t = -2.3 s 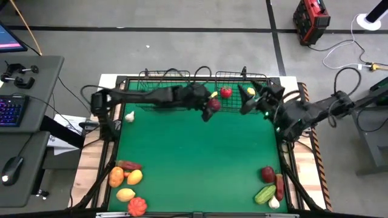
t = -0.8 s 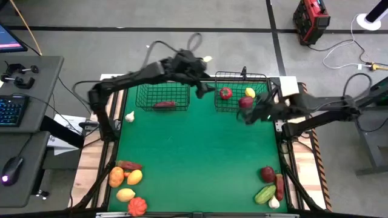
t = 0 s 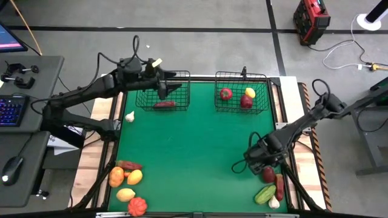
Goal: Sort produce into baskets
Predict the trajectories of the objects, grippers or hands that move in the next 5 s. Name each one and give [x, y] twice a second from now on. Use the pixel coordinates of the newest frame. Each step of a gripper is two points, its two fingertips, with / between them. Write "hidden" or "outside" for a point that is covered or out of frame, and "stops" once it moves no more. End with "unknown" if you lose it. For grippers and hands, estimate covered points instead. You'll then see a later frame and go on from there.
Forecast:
dark red pomegranate: [267, 174] [268, 176] [269, 177] hidden [235, 93] [235, 101] stops
robot's right gripper: [263, 174]/[275, 168] [263, 179]/[274, 173] [265, 178]/[274, 172] [237, 142]/[245, 136] [237, 95]/[249, 90] [233, 105]/[245, 99] [242, 149]/[254, 143] [258, 199]/[274, 194] [253, 206]/[268, 205] [264, 200]/[280, 198] [258, 192]/[273, 191]

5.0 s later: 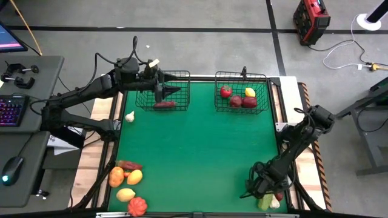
green cucumber: [266, 199] [263, 199] [263, 199] [263, 199] [265, 197] [252, 160] [213, 102] [184, 89] [180, 96] [181, 99] [181, 99]
robot's left gripper: [177, 78]/[181, 87] [176, 76]/[181, 86] [175, 75]/[180, 85] [175, 74]/[180, 84] [175, 74]/[180, 83] [170, 57]/[175, 67] [173, 75]/[175, 83] [166, 81]/[167, 91] [158, 79]/[162, 87] [127, 100]/[141, 105] [121, 116]/[133, 123]
robot's right gripper: [257, 192]/[271, 191] [244, 179]/[257, 177] [260, 191]/[275, 187] [257, 198]/[271, 195] [259, 200]/[271, 196] [250, 167]/[256, 165] [205, 98]/[208, 97] [176, 90]/[179, 89] [171, 87]/[179, 81] [189, 75]/[198, 67] [192, 76]/[200, 68]

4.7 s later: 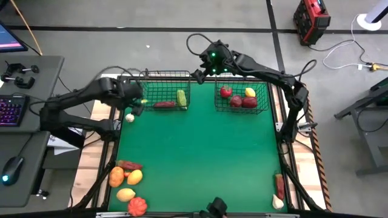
robot's left gripper: [122, 105]/[136, 110] [123, 114]/[134, 122] [126, 113]/[136, 122] [124, 116]/[135, 125] [128, 111]/[139, 119] [129, 114]/[140, 122] [129, 117]/[137, 128] [126, 117]/[135, 127] [124, 116]/[135, 124] [131, 120]/[134, 123] [137, 125]/[139, 126]
robot's right gripper: [191, 75]/[200, 67] [191, 76]/[200, 68] [191, 78]/[200, 70] [190, 79]/[199, 71] [190, 79]/[199, 71] [190, 79]/[199, 71] [190, 78]/[199, 71] [190, 78]/[199, 71] [188, 82]/[197, 74] stops

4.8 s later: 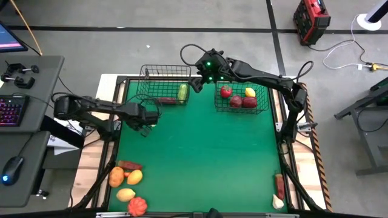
robot's left gripper: [134, 125]/[135, 126] [137, 118]/[140, 120] [133, 112]/[141, 118] [133, 112]/[141, 118] [136, 107]/[143, 114] [134, 114]/[138, 123] [133, 115]/[135, 124] [135, 113]/[137, 122] [147, 112]/[142, 120] [152, 108]/[146, 116] [153, 108]/[147, 115]

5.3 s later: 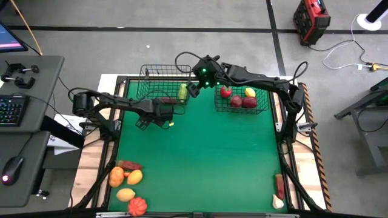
robot's left gripper: [153, 108]/[147, 116] [150, 111]/[145, 118] [146, 130]/[146, 130] [146, 121]/[146, 121] [149, 110]/[149, 110] [149, 110]/[149, 110] [150, 105]/[150, 105] [150, 103]/[150, 103] [149, 104]/[149, 104] [155, 114]/[155, 114] [157, 117]/[157, 118]

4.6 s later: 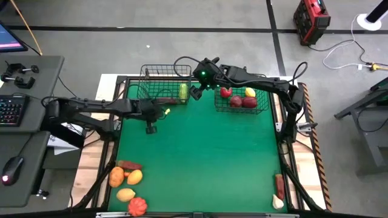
robot's left gripper: [158, 118]/[158, 118] [154, 116]/[154, 117] [147, 117]/[144, 123] [147, 115]/[140, 124] [150, 115]/[143, 122] [144, 115]/[136, 124] [142, 114]/[136, 123] [142, 113]/[137, 123] [140, 114]/[135, 123] [140, 114]/[137, 123] [141, 105]/[142, 115]

